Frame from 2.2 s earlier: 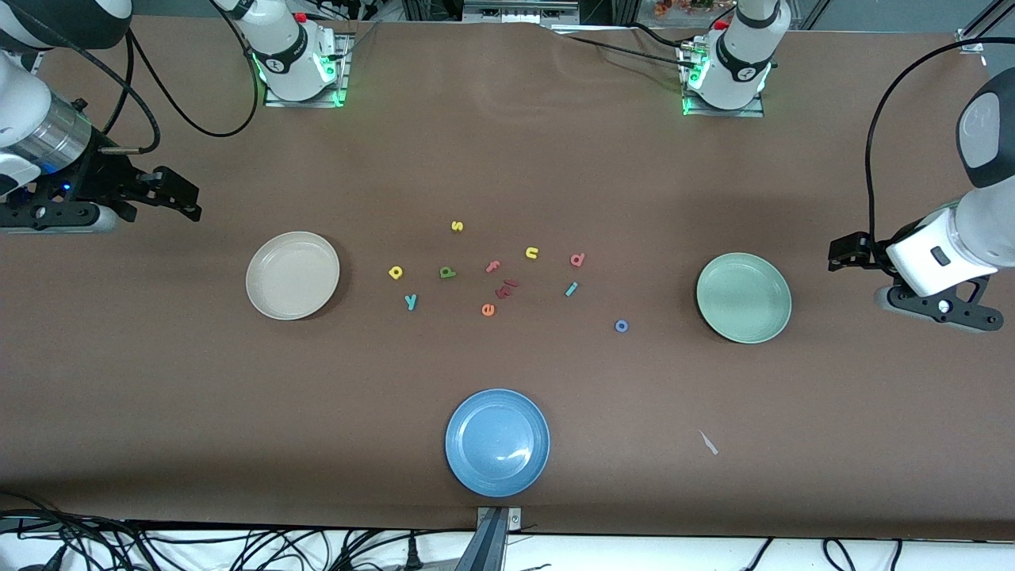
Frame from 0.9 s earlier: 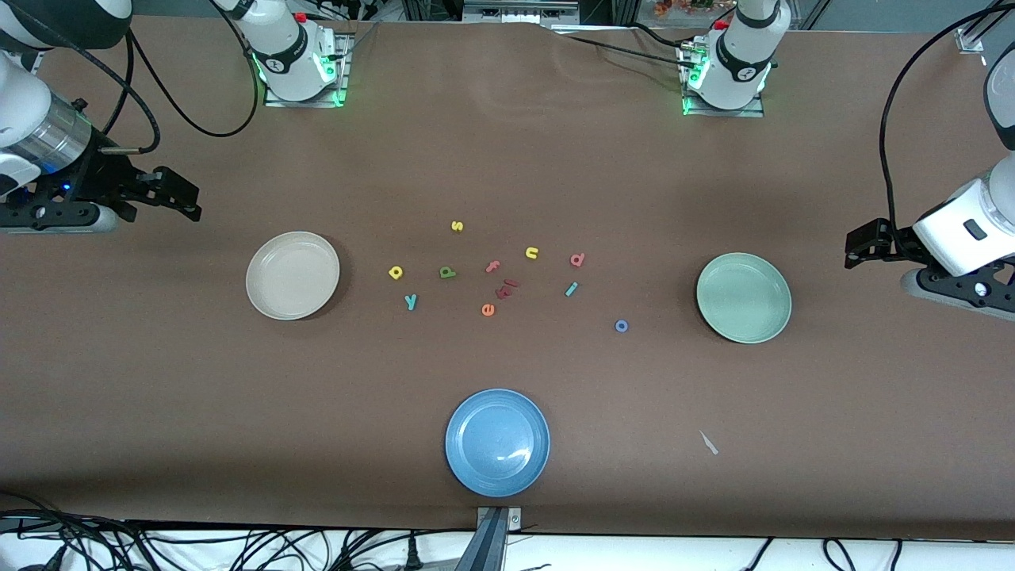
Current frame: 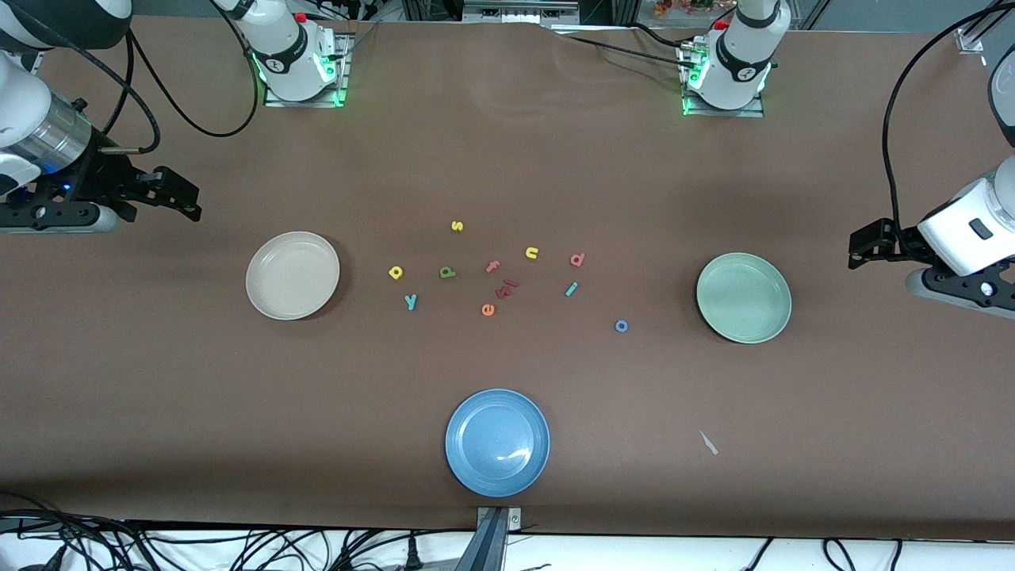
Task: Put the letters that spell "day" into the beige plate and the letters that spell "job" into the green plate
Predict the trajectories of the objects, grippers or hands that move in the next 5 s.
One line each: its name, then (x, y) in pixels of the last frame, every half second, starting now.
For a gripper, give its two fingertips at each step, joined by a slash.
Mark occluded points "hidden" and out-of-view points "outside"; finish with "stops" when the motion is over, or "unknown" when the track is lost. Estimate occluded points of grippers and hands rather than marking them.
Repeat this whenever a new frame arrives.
robot's left gripper: (852, 263)/(919, 278) (854, 262)/(920, 278) (855, 268)/(921, 272) (849, 268)/(911, 271) (852, 269)/(913, 271) (847, 266)/(907, 268) (844, 267)/(904, 269) (827, 268)/(886, 270) (715, 298)/(761, 281) (628, 344)/(661, 315) (616, 345)/(637, 323)
robot's right gripper: (139, 218)/(197, 217) (139, 218)/(197, 217) (139, 218)/(197, 217) (139, 218)/(197, 217) (139, 218)/(197, 217) (139, 218)/(198, 217) (140, 218)/(198, 217) (204, 224)/(259, 218) (309, 270)/(355, 259) (359, 276)/(395, 275) (386, 273)/(414, 282)

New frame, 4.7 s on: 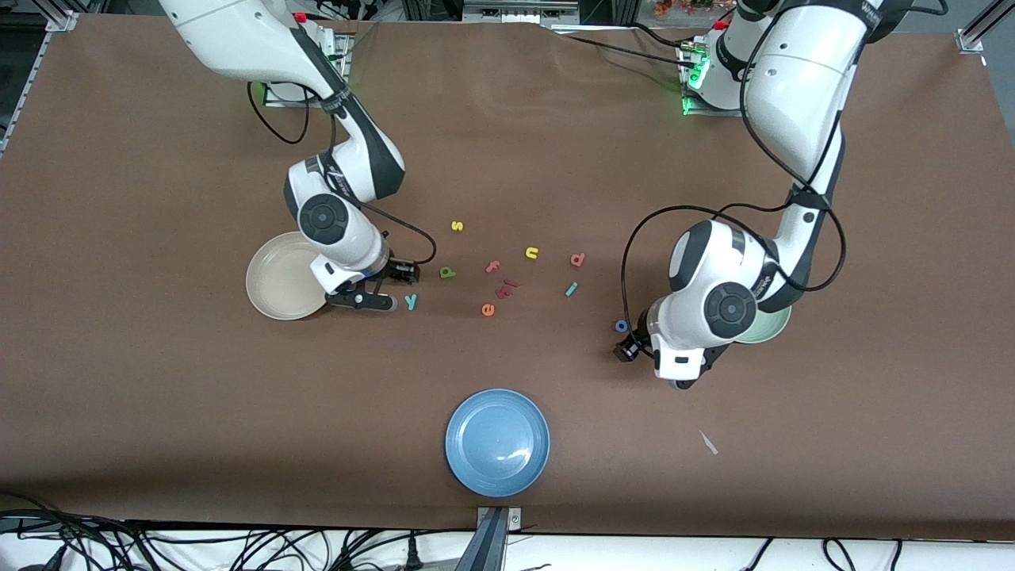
robot's left gripper: (619, 346)/(644, 321) (610, 345)/(631, 323) (607, 340)/(627, 321) (608, 337)/(627, 319) (614, 332)/(622, 324) (657, 318)/(667, 312) (759, 294)/(771, 291) (755, 298)/(768, 295) (747, 295)/(781, 288) (628, 288)/(671, 277) (558, 297)/(594, 287)
robot's right gripper: (379, 276)/(410, 280) (386, 271)/(412, 282) (387, 265)/(408, 277) (393, 270)/(403, 275) (338, 271)/(349, 276) (294, 256)/(305, 259) (290, 257)/(325, 266) (356, 268)/(400, 269) (392, 298)/(426, 297) (403, 296)/(427, 295) (409, 297)/(420, 297)

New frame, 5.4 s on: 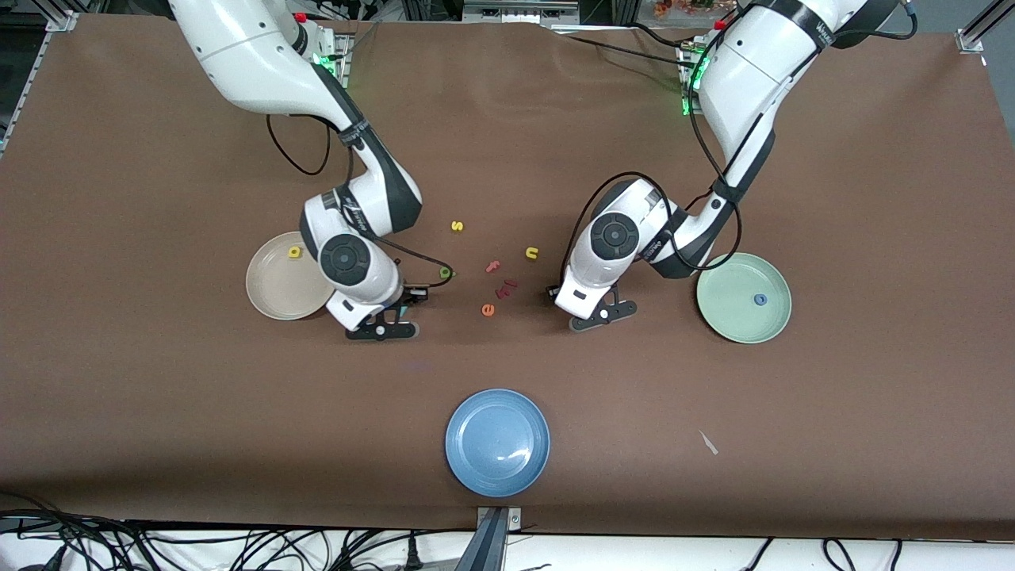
robot's left gripper: (559, 300)/(585, 292) (556, 293)/(578, 287) (569, 290)/(572, 289) (645, 293)/(648, 291) (735, 284)/(738, 284) (728, 293)/(739, 291) (667, 288)/(709, 278) (573, 273)/(613, 263) (562, 263)/(596, 255) (567, 265)/(590, 260) (571, 265)/(581, 263)
robot's right gripper: (397, 302)/(408, 302) (309, 290)/(321, 290) (300, 271)/(319, 270) (302, 271)/(345, 267) (393, 260)/(432, 268) (434, 253)/(460, 277) (441, 258)/(456, 280) (447, 266)/(454, 277) (445, 270)/(450, 278) (427, 284)/(433, 293) (341, 279)/(350, 286)

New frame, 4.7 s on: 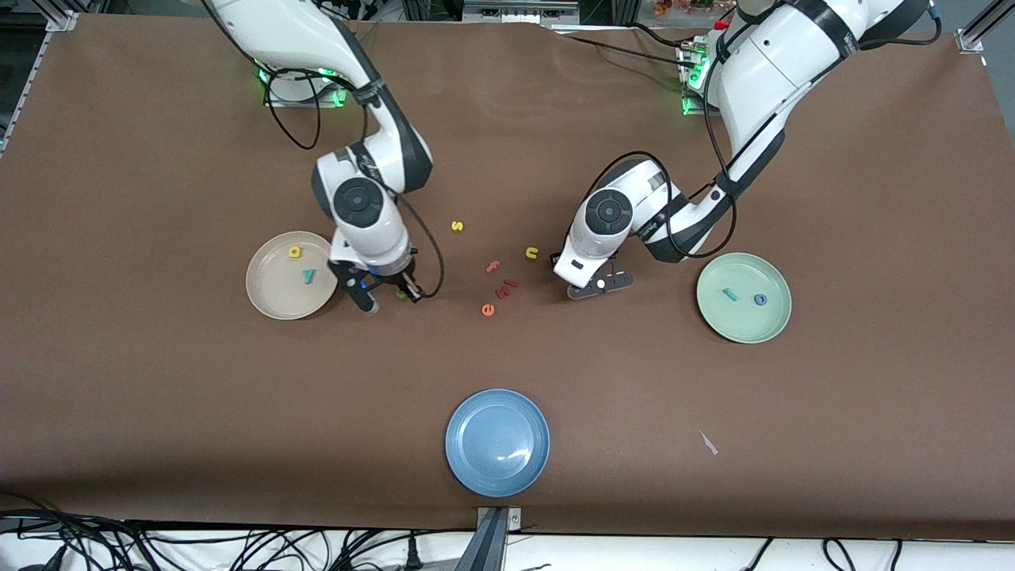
robot's left gripper: (568, 266)/(586, 261) (574, 268)/(584, 266) (658, 296)/(667, 293) (742, 289)/(752, 286) (738, 288)/(756, 283) (784, 315)/(831, 300) (815, 300)/(871, 288) (828, 305)/(885, 292) (820, 308)/(880, 298) (824, 307)/(885, 302) (829, 300)/(892, 299)
robot's right gripper: (405, 285)/(412, 293) (309, 279)/(320, 285) (272, 272)/(282, 276) (258, 271)/(293, 284) (234, 271)/(284, 280) (225, 266)/(279, 267) (132, 231)/(193, 230) (130, 213)/(190, 214) stops

